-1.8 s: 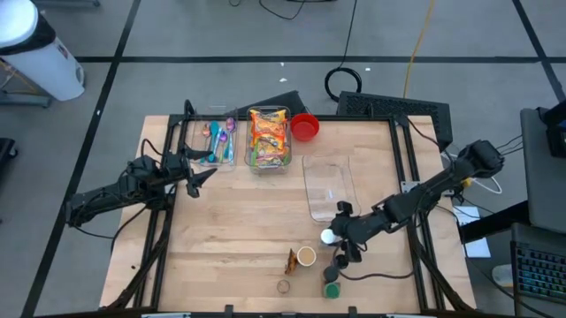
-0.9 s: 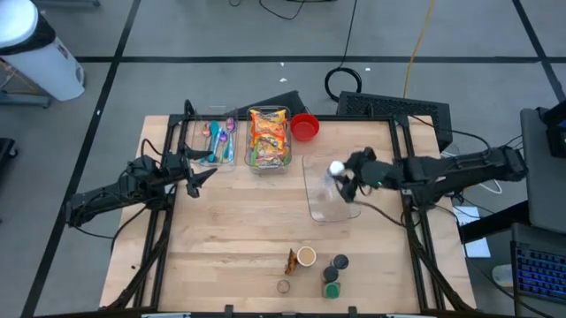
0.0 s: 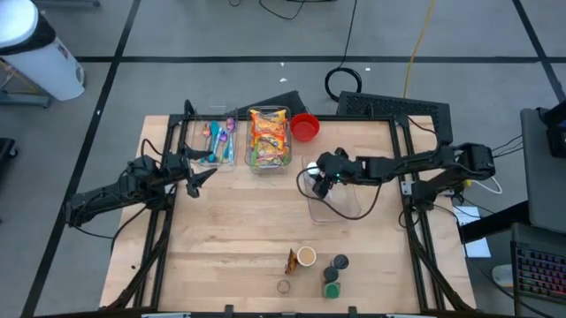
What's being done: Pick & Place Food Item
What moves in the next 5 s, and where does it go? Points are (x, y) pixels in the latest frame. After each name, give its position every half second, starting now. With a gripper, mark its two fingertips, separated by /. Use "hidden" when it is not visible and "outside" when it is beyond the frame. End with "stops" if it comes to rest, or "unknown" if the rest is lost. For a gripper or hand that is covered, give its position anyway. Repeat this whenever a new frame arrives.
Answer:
purple spice bottle with black cap: (339, 262) (339, 262) (339, 262) (339, 262) (339, 262) (339, 262) (339, 261) (338, 246) (337, 230) (336, 204) (336, 167)
robot's right gripper: (310, 174)/(315, 165) (309, 173)/(315, 162) (314, 197)/(311, 185) (344, 266)/(328, 252) (336, 260)/(328, 239) (343, 270)/(335, 251) (343, 271)/(335, 252) (341, 268)/(336, 255) (344, 259)/(339, 246) (340, 199)/(341, 187) (335, 166)/(341, 158)

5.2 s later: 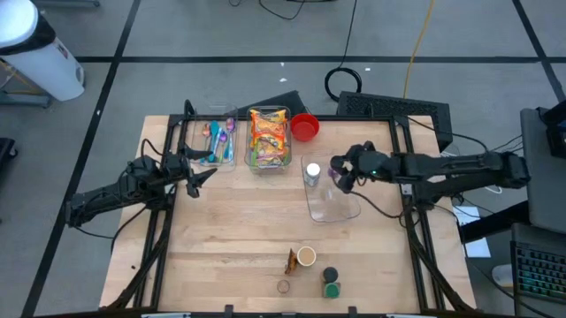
robot's right gripper: (333, 166)/(339, 158) (328, 169)/(334, 162) (328, 172)/(335, 162) (328, 171)/(335, 159) (332, 238)/(324, 220) (325, 277)/(320, 258) (333, 279)/(330, 261) (339, 280)/(334, 264) (335, 283)/(329, 264) (331, 278)/(326, 260) (327, 278)/(323, 260)

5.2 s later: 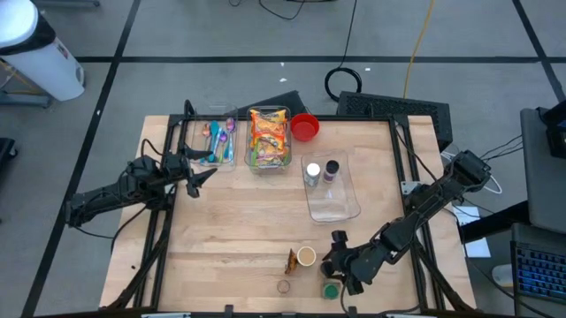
brown spice bottle with black cap: (326, 269) (330, 264) (333, 222) (336, 188) stops
robot's right gripper: (326, 277)/(322, 261) (331, 271)/(328, 257) (336, 221)/(337, 207) (335, 188)/(340, 177) (333, 187)/(338, 178) (332, 189)/(337, 176) (329, 200)/(330, 185) (349, 258)/(337, 240) (334, 303)/(322, 280) (332, 305)/(324, 283) (332, 305)/(324, 284)

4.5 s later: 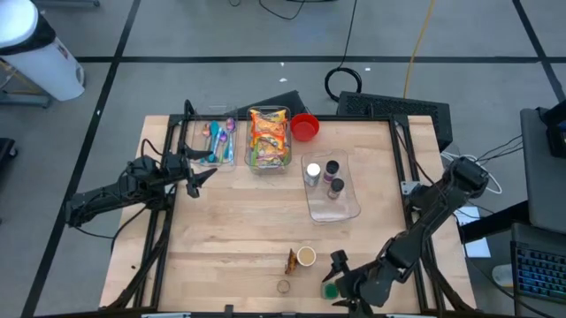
green-capped spice bottle: (330, 291) (329, 290) (329, 290) (328, 282) (326, 245) (322, 198) (318, 188) stops
robot's right gripper: (332, 305)/(324, 283) (332, 305)/(324, 284) (332, 299)/(326, 284) (331, 295)/(326, 281) (333, 247)/(331, 232) (320, 197)/(323, 185) (317, 190)/(321, 179) (314, 188)/(318, 178) (314, 186)/(317, 176) (313, 194)/(318, 177) (310, 202)/(312, 185)

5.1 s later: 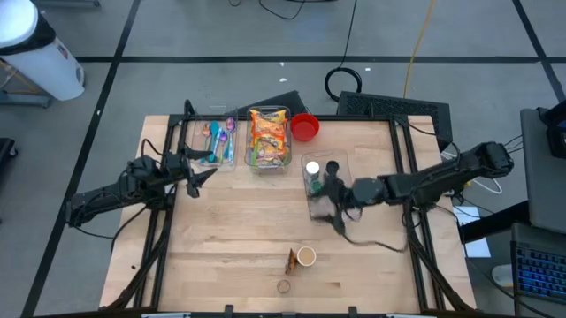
brown spice bottle with black cap: (335, 188) (335, 188) (335, 188) (335, 188) (335, 188) (335, 188) (335, 188) (336, 187) (337, 183) (338, 178) (338, 177)
jar with tan lid: (305, 257) (305, 257) (305, 257) (305, 256) (305, 256) (305, 253) (314, 239) (335, 204) (341, 195) (343, 191) (341, 195)
robot's right gripper: (309, 217)/(308, 198) (328, 283)/(314, 261) (308, 274)/(299, 253) (308, 268)/(300, 246) (308, 267)/(301, 245) (307, 263)/(302, 246) (316, 246)/(312, 227) (337, 209)/(340, 192) (340, 200)/(345, 186) (341, 195)/(347, 181) (339, 201)/(344, 185)

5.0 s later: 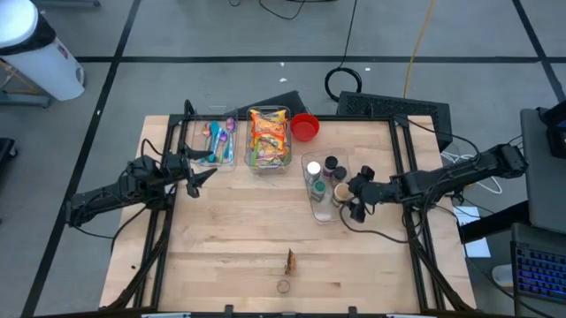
brown and orange snack packet: (290, 261) (290, 261) (290, 261) (290, 261) (290, 261) (286, 254) (283, 249) stops
robot's right gripper: (339, 201)/(344, 185) (337, 202)/(341, 184) (332, 200)/(335, 182) (316, 260)/(309, 238) (290, 269)/(283, 249) (284, 254)/(280, 235) (286, 256)/(282, 241) (285, 251)/(284, 243) (290, 242)/(290, 241) (291, 248)/(290, 239) (288, 252)/(287, 236)

